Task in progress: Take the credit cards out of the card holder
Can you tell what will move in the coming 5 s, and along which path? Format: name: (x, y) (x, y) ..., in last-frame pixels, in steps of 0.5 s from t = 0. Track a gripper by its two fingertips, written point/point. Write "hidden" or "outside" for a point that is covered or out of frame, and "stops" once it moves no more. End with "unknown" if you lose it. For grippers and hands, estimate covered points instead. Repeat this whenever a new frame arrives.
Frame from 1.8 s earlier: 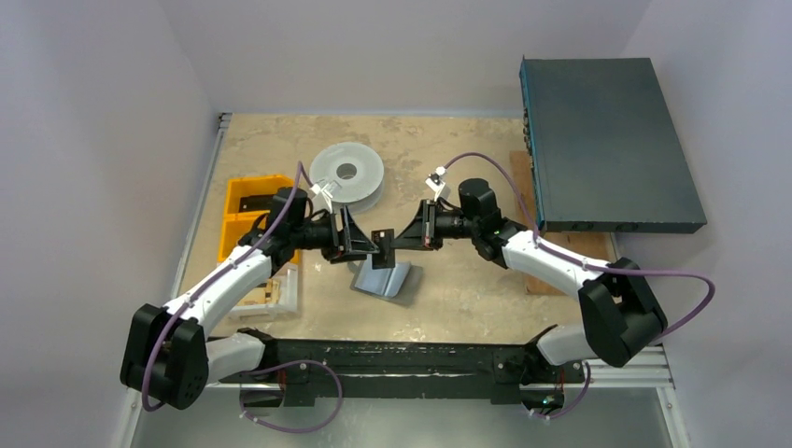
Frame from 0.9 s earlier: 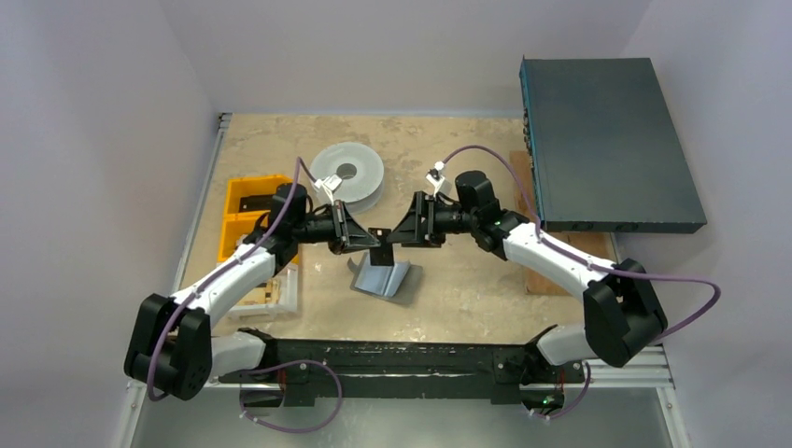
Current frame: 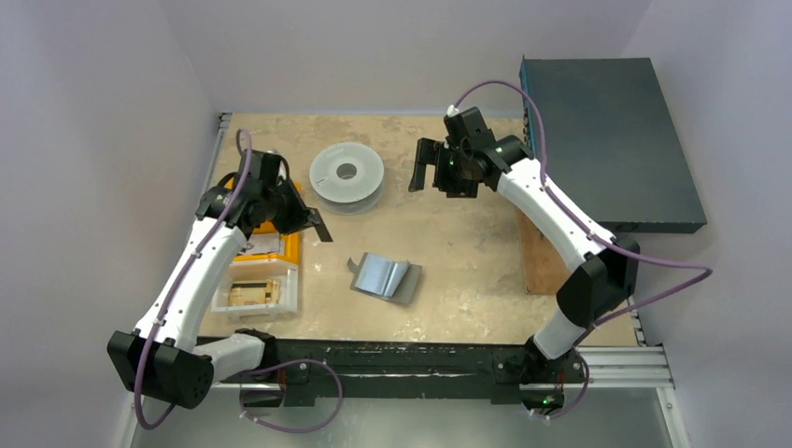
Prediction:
black card: (319, 224) (279, 197) (258, 185) (270, 198) (266, 202) hidden hidden (266, 202) stops
robot's left gripper: (317, 221)/(317, 221) (274, 192)/(274, 192) (266, 180)/(266, 180) (258, 189)/(265, 175) (260, 178)/(271, 160) (301, 211)/(318, 196) (314, 268)/(332, 257) (321, 282)/(337, 273) (326, 283)/(341, 275) (331, 287)/(346, 279) (355, 283)/(361, 281)
robot's right gripper: (412, 187)/(446, 193) (424, 169)/(455, 177) (437, 172)/(466, 182) (438, 172)/(466, 183) (435, 174)/(463, 186) (406, 194)/(437, 199) (366, 256)/(394, 251) (358, 269)/(380, 267) (366, 275)/(383, 274) (376, 279)/(378, 279) (386, 286)/(386, 286)

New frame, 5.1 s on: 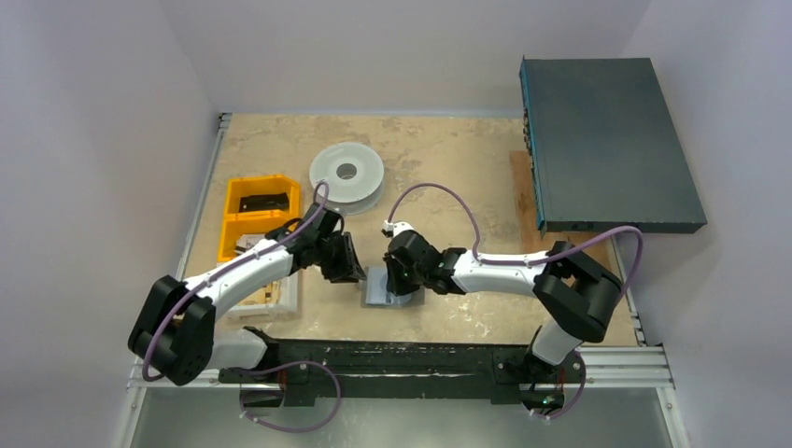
robot's left gripper: (360, 279)/(364, 277) (373, 279)/(373, 279) (385, 278)/(385, 278) (407, 278)/(407, 278) (399, 273)/(401, 272) (364, 280)/(365, 280) (364, 281)/(364, 281) stops
robot's right gripper: (388, 287)/(388, 287) (389, 284)/(389, 284) (383, 279)/(395, 276) (394, 276)/(401, 274) (401, 289)/(406, 288) (384, 277)/(398, 275) (378, 279)/(397, 274) (379, 281)/(394, 277) (386, 278)/(388, 278) stops

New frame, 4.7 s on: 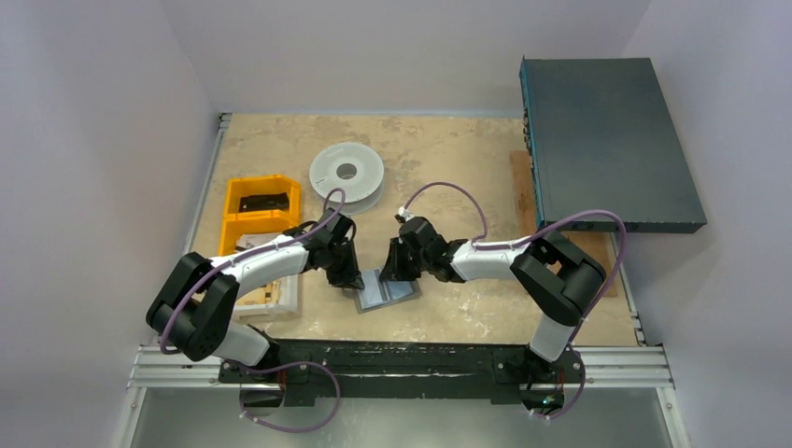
robot's left gripper: (362, 286)/(363, 286) (362, 287)/(367, 285) (364, 287)/(367, 286) (366, 286)/(366, 286) (377, 274)/(377, 274) (394, 266)/(394, 266) (399, 268)/(399, 268) (395, 263)/(400, 262) (379, 269)/(383, 268) (379, 276)/(384, 275) (381, 278)/(386, 277)
robot's right gripper: (382, 279)/(383, 279) (382, 279)/(382, 279) (382, 279)/(382, 279) (382, 279)/(383, 279) (382, 278)/(388, 278) (392, 281)/(403, 282) (409, 273)/(414, 273) (400, 268)/(403, 268) (397, 277)/(397, 277) stops

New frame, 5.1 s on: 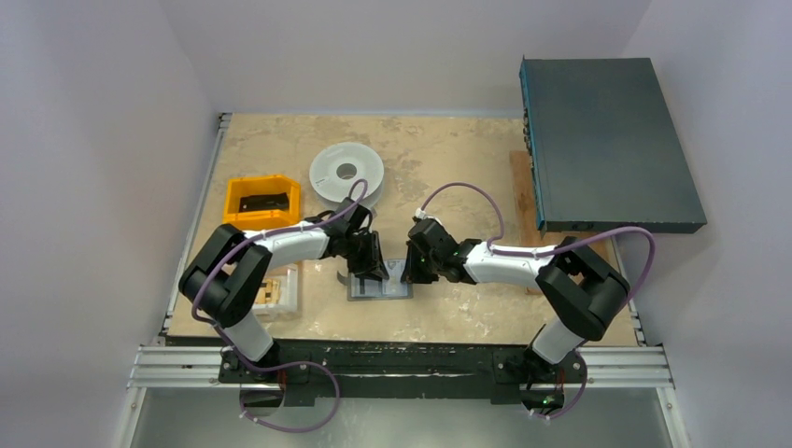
silver card: (395, 278) (394, 277) (389, 277) (385, 276) (383, 277) (382, 277) (381, 277) (368, 274) (354, 267) (332, 256) (284, 241)
robot's left gripper: (382, 279)/(387, 277) (387, 277)/(387, 277) (381, 276)/(381, 276) (376, 278)/(376, 278) (372, 282)/(373, 281) (374, 282)/(376, 281) (376, 282)/(376, 282) (365, 284)/(365, 284) (353, 281)/(353, 281) (330, 258)/(330, 258) (284, 238)/(284, 238)
robot's right gripper: (403, 279)/(403, 279) (402, 280)/(402, 280) (400, 277)/(400, 277) (397, 277)/(397, 277) (397, 277)/(397, 277) (396, 278)/(396, 278) (396, 278)/(396, 278) (397, 278)/(397, 278) (397, 277)/(397, 277) (388, 258)/(408, 257) (393, 257)/(420, 253)

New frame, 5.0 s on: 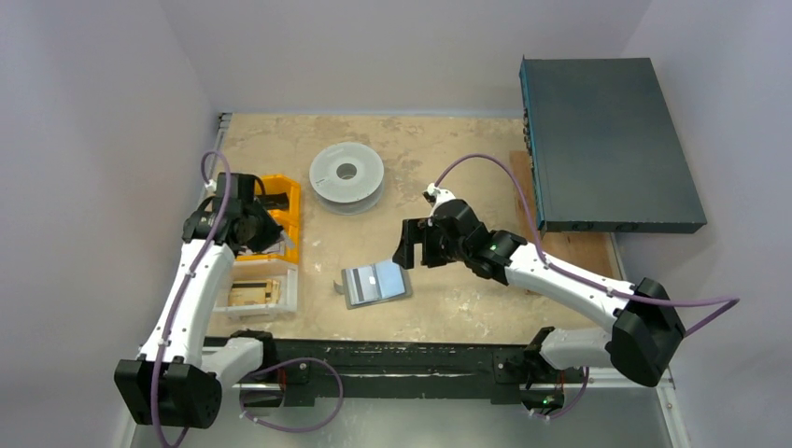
silver card: (280, 240) (266, 242) (261, 244) hidden hidden (261, 244) stops
robot's left gripper: (282, 237)/(282, 237) (256, 227)/(256, 227) (249, 227)/(255, 216) (296, 248)/(306, 239) (337, 271)/(345, 267) (354, 277)/(356, 276) (358, 283)/(359, 283) stops
robot's right gripper: (394, 258)/(421, 253) (402, 257)/(430, 251) (403, 261)/(431, 254) (395, 274)/(421, 267) (375, 279)/(388, 276) (372, 278)/(379, 278) (370, 283)/(376, 283) (375, 283)/(379, 284) (376, 288)/(377, 289) (381, 288)/(381, 288) (386, 287)/(386, 287)

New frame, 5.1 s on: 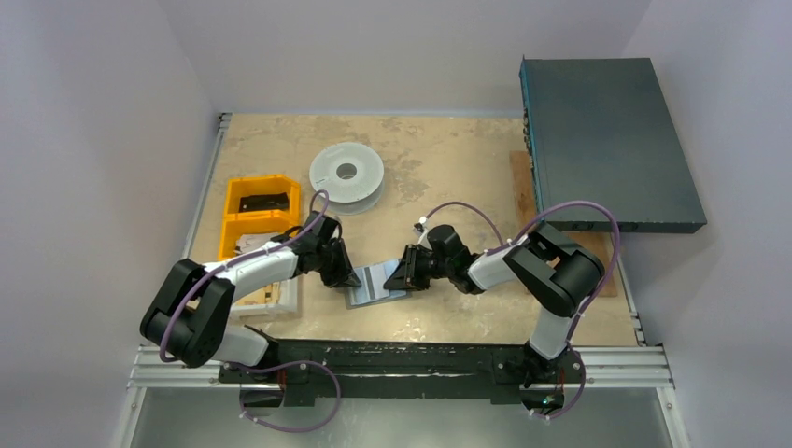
white card with black stripe: (376, 282) (378, 281) (389, 278) (387, 263) (380, 249) (375, 243) (369, 245) (333, 244) (276, 244) (264, 244) (264, 244)
robot's left gripper: (358, 284)/(358, 284) (359, 284)/(359, 284) (358, 283)/(358, 283) (355, 262)/(365, 259) (353, 246)/(363, 240) (365, 245)/(369, 242) (368, 245)/(368, 245) (329, 238)/(329, 238) (270, 236)/(270, 236) (252, 237)/(253, 235) (250, 239)/(262, 221)
robot's right gripper: (385, 286)/(387, 287) (382, 285)/(382, 285) (395, 280)/(395, 280) (393, 269)/(393, 269) (383, 252)/(383, 252) (380, 248)/(380, 248) (379, 248)/(388, 256) (396, 237)/(419, 242) (405, 237)/(431, 240) stops

